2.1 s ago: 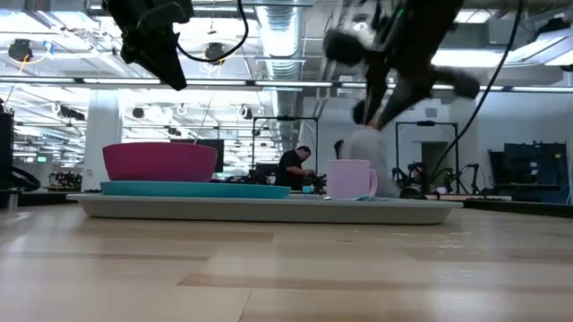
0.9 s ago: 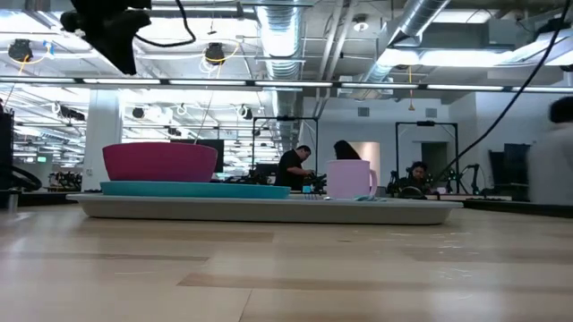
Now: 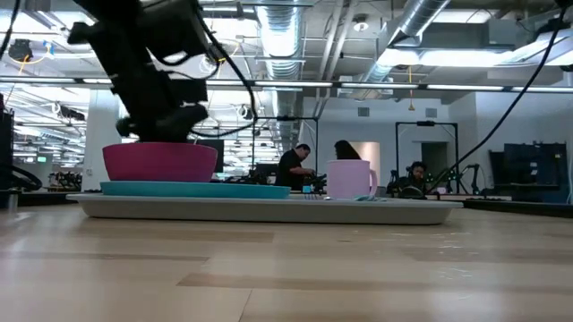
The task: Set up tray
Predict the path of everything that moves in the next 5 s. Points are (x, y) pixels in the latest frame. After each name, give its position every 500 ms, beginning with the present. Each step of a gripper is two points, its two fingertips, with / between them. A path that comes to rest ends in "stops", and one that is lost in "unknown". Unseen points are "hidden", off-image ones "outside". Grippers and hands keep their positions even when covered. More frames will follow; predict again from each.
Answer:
magenta bowl: (160, 166) (187, 165) (200, 166) (209, 166) stops
robot's left gripper: (181, 171)/(185, 172) (229, 172)/(234, 172) (243, 163)/(248, 162) (248, 99)/(252, 97) outside outside outside outside (145, 9)/(142, 3) (150, 55)/(147, 50) (151, 76)/(148, 71)
robot's right gripper: outside outside outside outside outside outside outside outside outside/(522, 3) (518, 21)/(506, 29) (510, 43)/(499, 50)

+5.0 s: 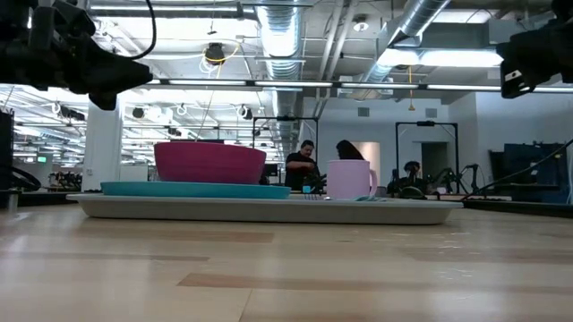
robot's right gripper: (510, 43)/(499, 50) outside/(555, 23) (493, 52)/(484, 58) (481, 59)/(473, 64) stops

